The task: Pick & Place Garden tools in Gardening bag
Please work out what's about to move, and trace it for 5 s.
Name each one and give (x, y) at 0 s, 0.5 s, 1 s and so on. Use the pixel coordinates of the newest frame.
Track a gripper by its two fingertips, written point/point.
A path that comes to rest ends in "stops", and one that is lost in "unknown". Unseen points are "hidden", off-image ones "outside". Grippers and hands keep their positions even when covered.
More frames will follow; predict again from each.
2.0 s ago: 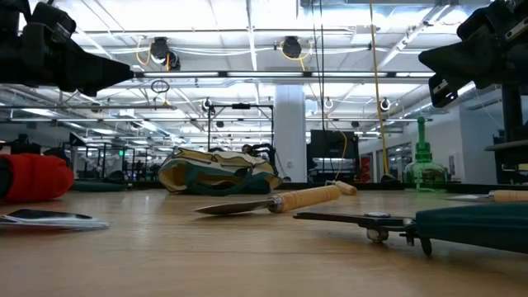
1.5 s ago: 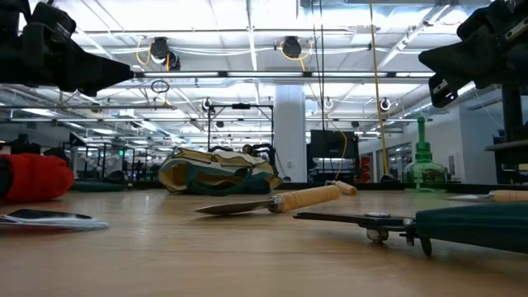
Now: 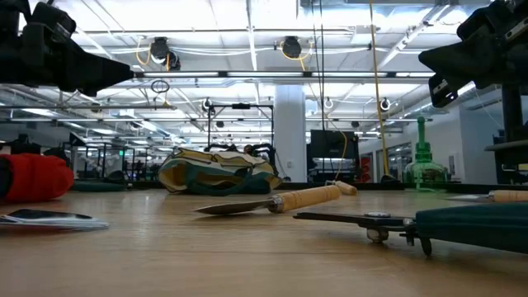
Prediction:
robot's left gripper: (134, 74)/(129, 69) (134, 70)/(129, 64) (135, 73)/(132, 68) (135, 83)/(135, 78) (135, 82)/(135, 77) (135, 82)/(135, 77) (135, 83)/(135, 77) (135, 82)/(135, 77) (139, 71)/(139, 63) (153, 77)/(155, 69) (169, 80)/(174, 74)
robot's right gripper: (423, 73)/(423, 73) (423, 73)/(423, 73) (423, 73)/(423, 73) (423, 73)/(423, 73) (423, 73)/(423, 73) (421, 73)/(420, 74) (404, 80)/(404, 80) (404, 67)/(404, 68) (403, 44)/(401, 49) (393, 44)/(392, 49) (381, 41)/(380, 46)

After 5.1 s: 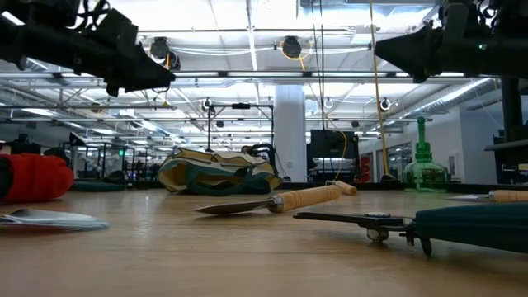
cream and green gardening bag: (219, 172) (219, 172) (219, 172) (217, 172) (212, 172) (210, 172) (210, 172) (214, 171) (223, 169) (233, 164) (231, 162)
robot's left gripper: (173, 83)/(177, 77) (186, 112)/(191, 112) (181, 144)/(185, 146) (174, 164)/(177, 170) (168, 155)/(170, 165) (166, 157)/(168, 167) (165, 159)/(167, 168) (171, 169)/(173, 176) (185, 159)/(185, 159) (196, 136)/(196, 136) (193, 136)/(194, 136)
robot's right gripper: (376, 42)/(375, 47) (367, 64)/(369, 68) stops

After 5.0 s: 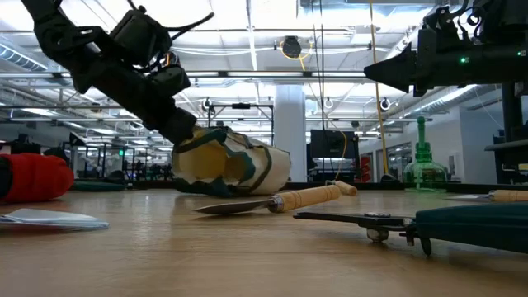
cream and green gardening bag: (231, 162) (237, 159) (239, 157) (237, 153) (233, 147) (230, 142) (231, 142) (232, 142) (234, 142) (237, 143) (242, 144)
robot's left gripper: (193, 136)/(194, 136) (203, 124)/(203, 124) (204, 124)/(204, 124) (205, 126)/(205, 126) (206, 103)/(206, 103) (195, 111)/(196, 110) (196, 111)/(197, 110) (197, 110)/(198, 109) (202, 107)/(203, 106) stops
robot's right gripper: (366, 67)/(367, 70) (366, 71)/(367, 75) (366, 71)/(367, 74) (366, 71)/(367, 74) (366, 65)/(366, 70) (365, 61)/(361, 70) (312, 69)/(313, 77) (288, 97)/(288, 102) (288, 109)/(288, 112) (292, 125)/(293, 125) (294, 129)/(297, 127)

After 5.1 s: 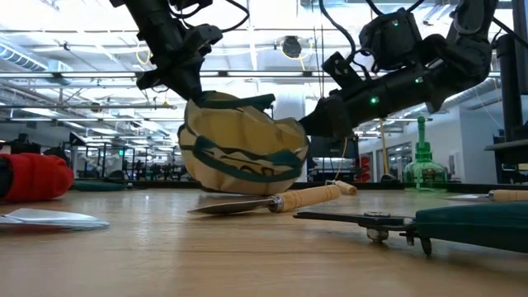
cream and green gardening bag: (243, 144) (245, 143) (248, 137) (252, 135) (254, 141) (257, 144) stops
robot's left gripper: (202, 107)/(203, 106) (201, 107)/(203, 106) (201, 104)/(202, 103) (201, 101)/(201, 101) (202, 110)/(204, 106) (216, 103)/(217, 102) (239, 80)/(238, 77) (261, 95)/(260, 88) (261, 121)/(260, 116) (261, 118)/(261, 117) (259, 88)/(259, 87)
robot's right gripper: (295, 129)/(297, 127) (298, 133)/(298, 133) (295, 96)/(295, 96) (307, 111)/(307, 112) (310, 122)/(310, 123) (312, 132)/(313, 133) (311, 130)/(313, 136) stops

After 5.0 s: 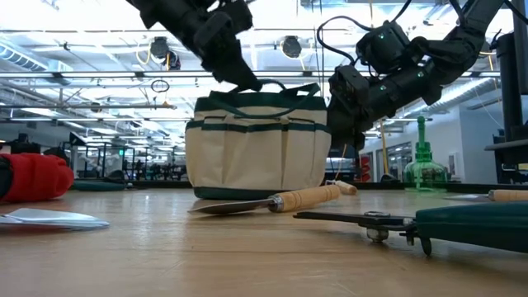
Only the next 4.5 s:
robot's left gripper: (259, 88)/(259, 87) (252, 91)/(252, 91) (246, 97)/(247, 97) (241, 107)/(243, 108) (244, 98)/(247, 98) (223, 81)/(225, 78) (197, 89)/(197, 86) (181, 94)/(180, 92) stops
robot's right gripper: (312, 130)/(314, 138) (312, 131)/(315, 139) (312, 131)/(315, 139) (312, 131)/(314, 138) (312, 129)/(313, 136) (311, 127)/(312, 135) (311, 125)/(311, 133) (310, 119)/(309, 128) (321, 104)/(321, 113) (327, 117)/(327, 125)

